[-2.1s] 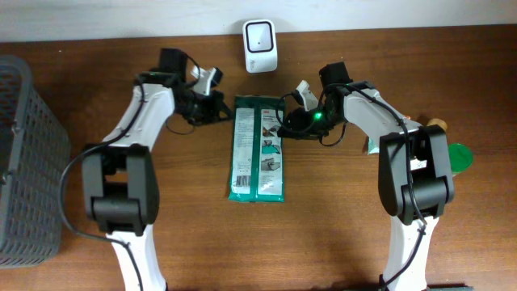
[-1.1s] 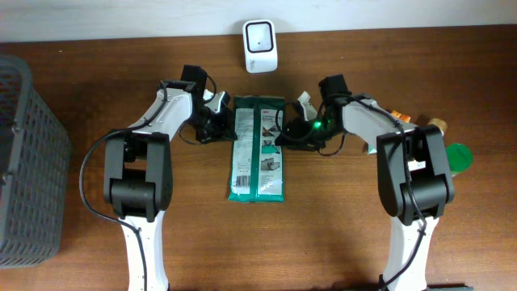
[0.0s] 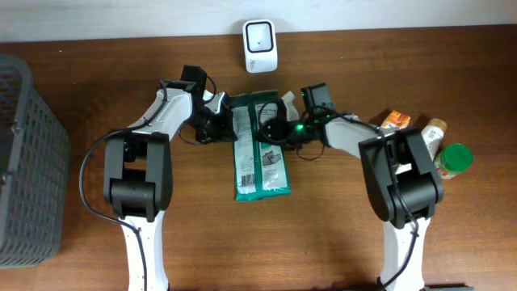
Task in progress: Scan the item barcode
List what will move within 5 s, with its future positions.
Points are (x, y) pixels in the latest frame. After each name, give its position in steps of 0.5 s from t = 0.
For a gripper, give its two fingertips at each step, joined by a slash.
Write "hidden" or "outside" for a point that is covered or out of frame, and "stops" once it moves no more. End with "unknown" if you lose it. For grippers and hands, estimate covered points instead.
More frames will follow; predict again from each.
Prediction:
green 3M gloves packet: (259, 145) (259, 145) (270, 138) (306, 118) (352, 100) (365, 91) (343, 81) (321, 72) (290, 37) (264, 18) (245, 18)
robot's left gripper: (235, 138)/(235, 138) (236, 138)/(236, 138) (227, 139)/(231, 137) (167, 122)/(174, 118) (158, 127)/(181, 114) (152, 129)/(181, 114) (151, 129)/(180, 114) (115, 80)/(152, 78) (86, 70)/(127, 69) stops
robot's right gripper: (255, 138)/(264, 141) (259, 136)/(262, 137) (265, 145)/(265, 145) (313, 105)/(313, 105) (371, 89)/(371, 89) (370, 89)/(370, 89) (347, 70)/(347, 70) (318, 70)/(318, 70) (294, 50)/(294, 50) (266, 13)/(266, 13) (236, 29)/(236, 29)

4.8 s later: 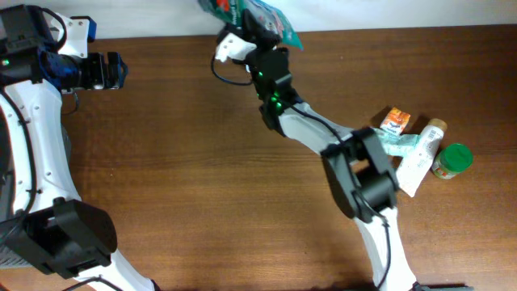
green 3M gloves packet: (250, 14) (238, 24) (235, 19) (282, 27) (355, 77) (385, 108) (414, 139) (423, 154) (418, 158) stops
robot's right gripper: (245, 15)/(245, 15) (233, 36)/(233, 36) (231, 30)/(231, 30) outside (391, 86)/(391, 86) (429, 127)/(429, 127) (431, 138)/(450, 149) (448, 109)/(487, 131) (436, 98)/(489, 113) (427, 115)/(485, 125) (418, 97)/(475, 102)

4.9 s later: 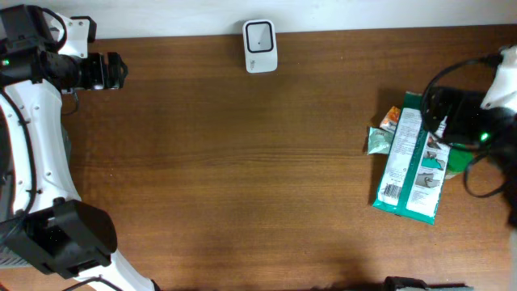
green 3M gloves packet: (418, 158) (419, 158) (419, 159) (415, 161) (412, 163) stops
robot's left gripper: (85, 71)/(127, 70) (85, 71)/(127, 70) (85, 71)/(127, 70) (85, 71)/(127, 70) (85, 71)/(127, 70) (63, 49)/(113, 53) (90, 120)/(143, 126) (115, 172)/(163, 174) (128, 181)/(171, 188) stops
robot's right gripper: (421, 91)/(479, 97) (388, 151)/(436, 152) (370, 173)/(412, 174) stops

